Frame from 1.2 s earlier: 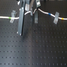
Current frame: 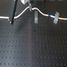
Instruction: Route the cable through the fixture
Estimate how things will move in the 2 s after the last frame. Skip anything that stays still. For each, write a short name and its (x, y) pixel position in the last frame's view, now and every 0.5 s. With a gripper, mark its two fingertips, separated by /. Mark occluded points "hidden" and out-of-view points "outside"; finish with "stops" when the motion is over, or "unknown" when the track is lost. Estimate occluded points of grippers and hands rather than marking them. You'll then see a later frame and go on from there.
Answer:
white cable with colored bands: (33, 9) (33, 10) (33, 10) (33, 12) (33, 13)
robot gripper: (31, 11)/(32, 10) (31, 11)/(32, 11) (30, 12)/(32, 11) (30, 13)/(31, 13) (30, 14)/(31, 14)

